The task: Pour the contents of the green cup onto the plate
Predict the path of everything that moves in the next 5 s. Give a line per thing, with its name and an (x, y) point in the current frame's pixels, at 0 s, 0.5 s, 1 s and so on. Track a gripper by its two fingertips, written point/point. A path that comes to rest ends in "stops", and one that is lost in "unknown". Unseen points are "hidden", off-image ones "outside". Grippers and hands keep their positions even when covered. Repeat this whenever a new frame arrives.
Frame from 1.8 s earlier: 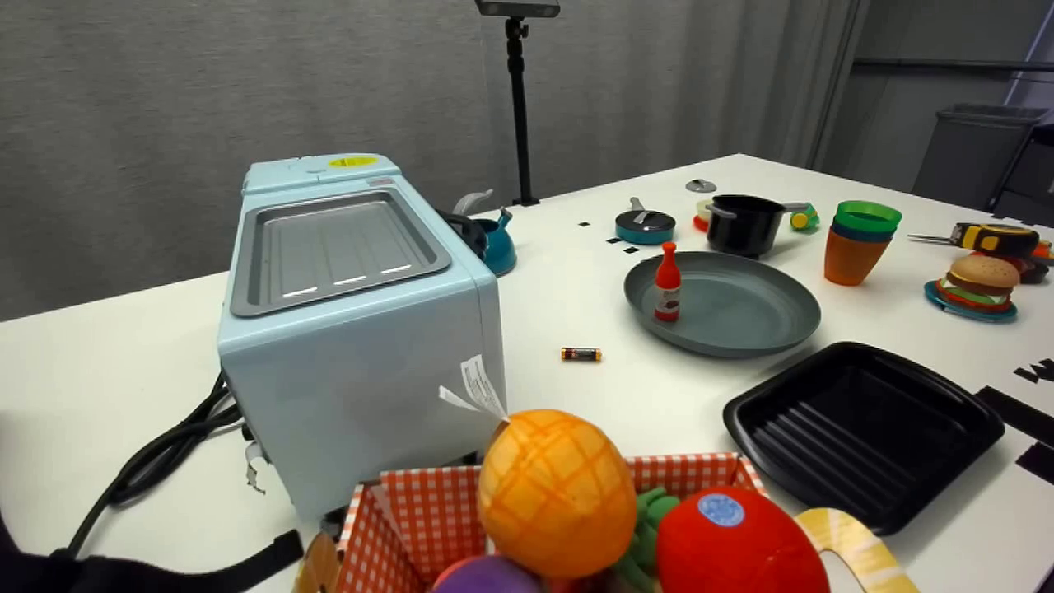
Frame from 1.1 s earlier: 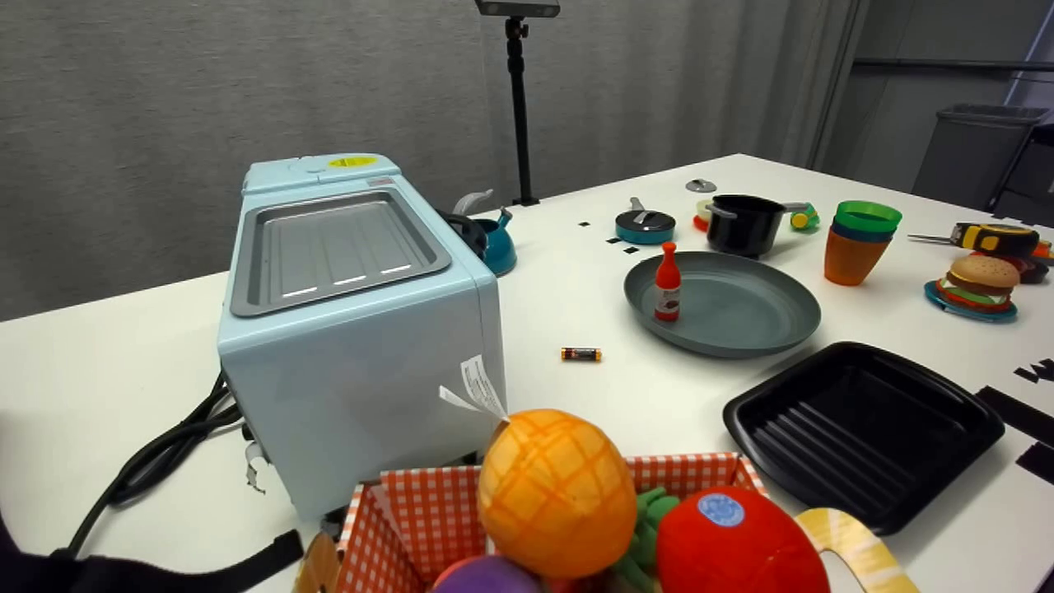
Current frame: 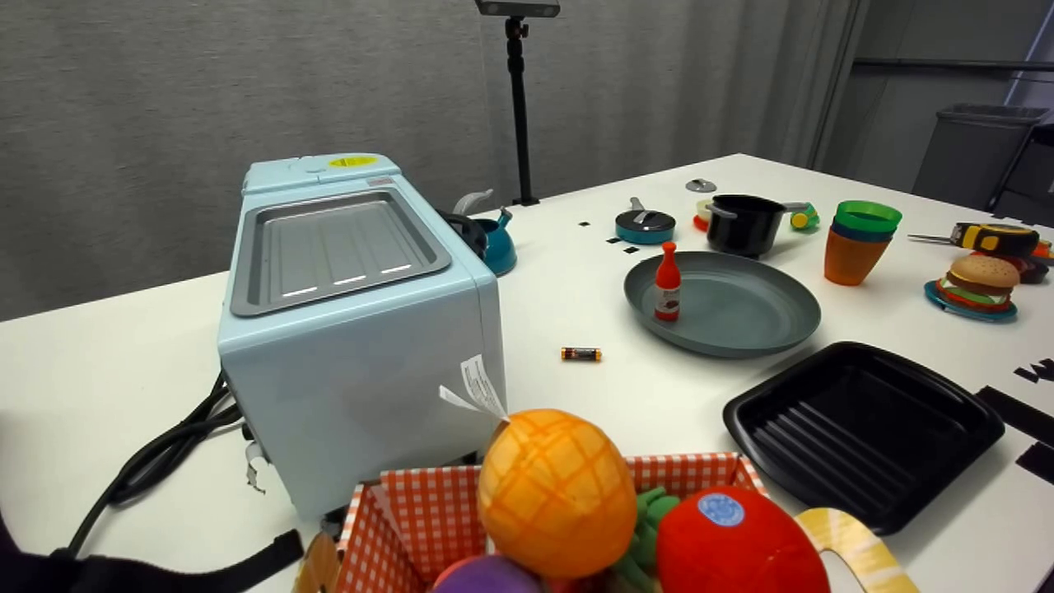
black robot gripper: outside outside (1028, 38)/(1052, 33) (997, 92)/(1029, 84) (953, 144)/(989, 132) (914, 175)/(949, 161) (897, 192)/(931, 176) (890, 205)/(922, 189) (876, 219)/(906, 201) (858, 234)/(886, 215) (848, 239)/(866, 224)

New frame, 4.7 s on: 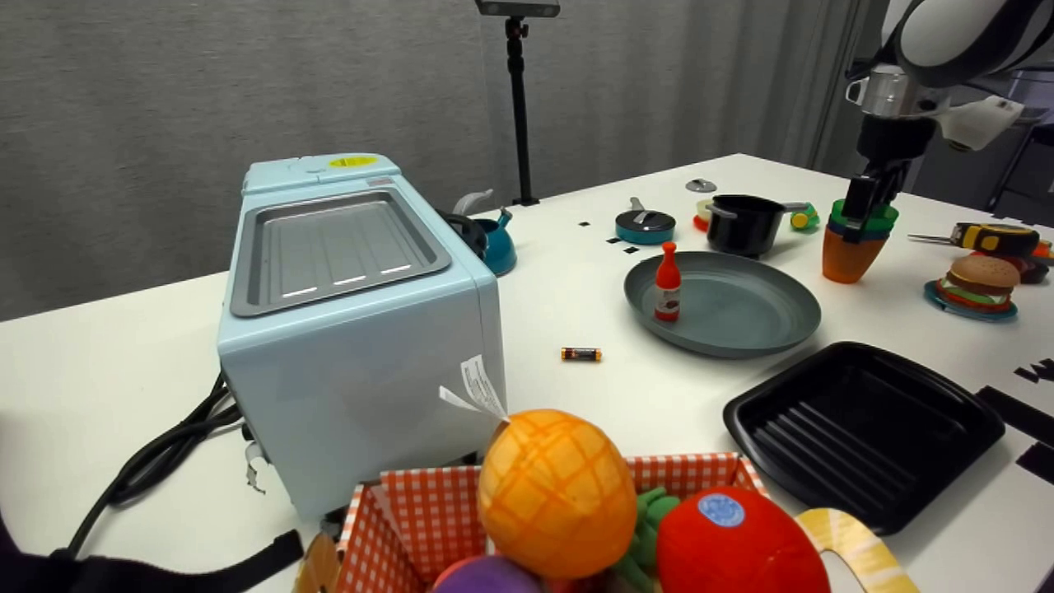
stack of green, blue and orange cups: (856, 241) (851, 236) (823, 222) (809, 205) (794, 188) (785, 174) (777, 160) (771, 148) hidden hidden hidden
black robot gripper: (850, 241)/(876, 221) (845, 237)/(856, 225) (822, 227)/(827, 214) (813, 217)/(814, 204) (803, 207)/(800, 194) (798, 202)/(794, 188) (794, 198)/(788, 182) (787, 186)/(781, 171) (771, 145)/(769, 138) (754, 104)/(757, 105) (740, 63)/(746, 70)

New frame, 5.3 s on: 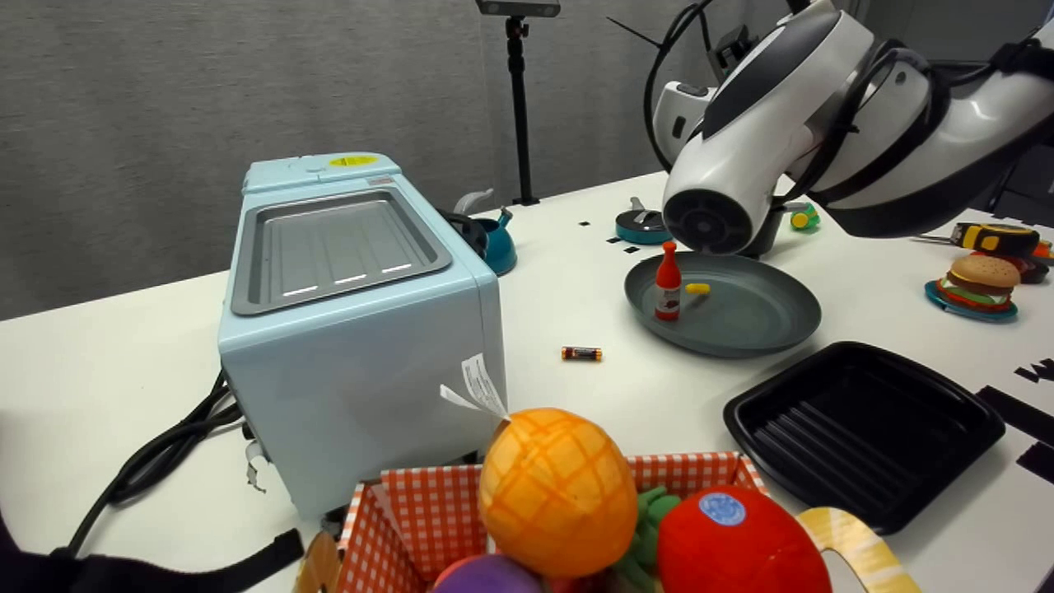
stack of green, blue and orange cups: (749, 58) (757, 53) (759, 53) hidden hidden (827, 43) (839, 89) (844, 160) (841, 214) (845, 235) (836, 246)
red toy ketchup bottle: (667, 285) (655, 299) (700, 312) (741, 321) (746, 321) (736, 316) (740, 317) stops
yellow toy fry: (697, 288) (666, 295) stops
yellow toy fry: hidden (721, 292) (762, 303) (776, 306) stops
black robot gripper: (735, 41)/(741, 49) (742, 32)/(748, 41) (744, 31)/(751, 40) (761, 19)/(767, 27) (785, 38)/(789, 38) (809, 75)/(812, 64) (832, 113)/(835, 99) (842, 171)/(845, 156) (842, 217)/(846, 202) (847, 236)/(852, 221) (835, 243)/(841, 229)

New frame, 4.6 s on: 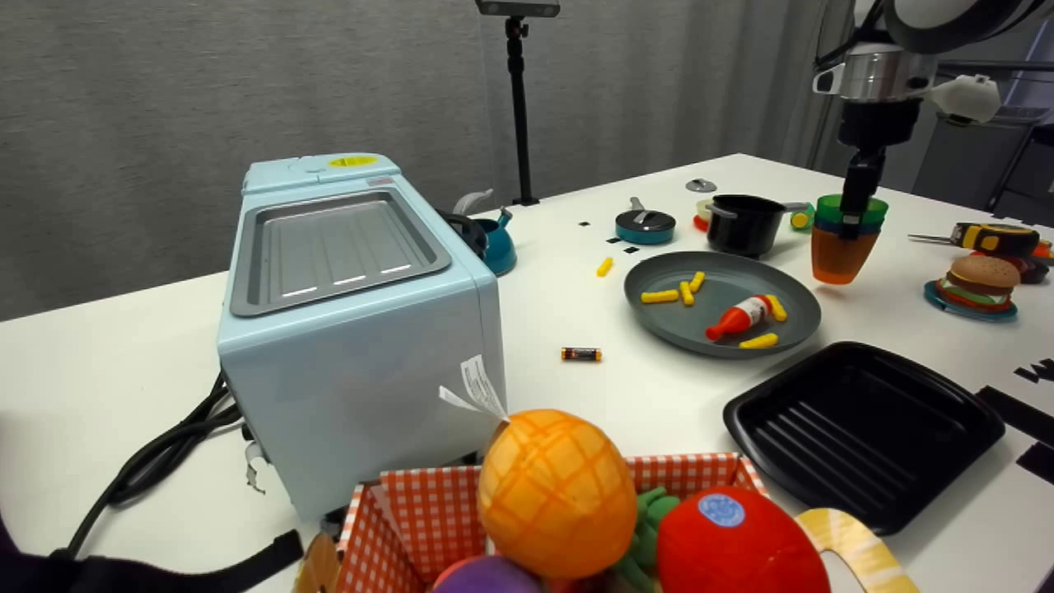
stack of green, blue and orange cups: (846, 239) (833, 247) (828, 250) stops
black robot gripper: (848, 239)/(853, 224) (832, 244)/(838, 230) (826, 243)/(836, 228) (823, 240)/(839, 219) (820, 226)/(839, 204) (817, 206)/(837, 186) (815, 191)/(838, 171) (817, 196)/(843, 173) stops

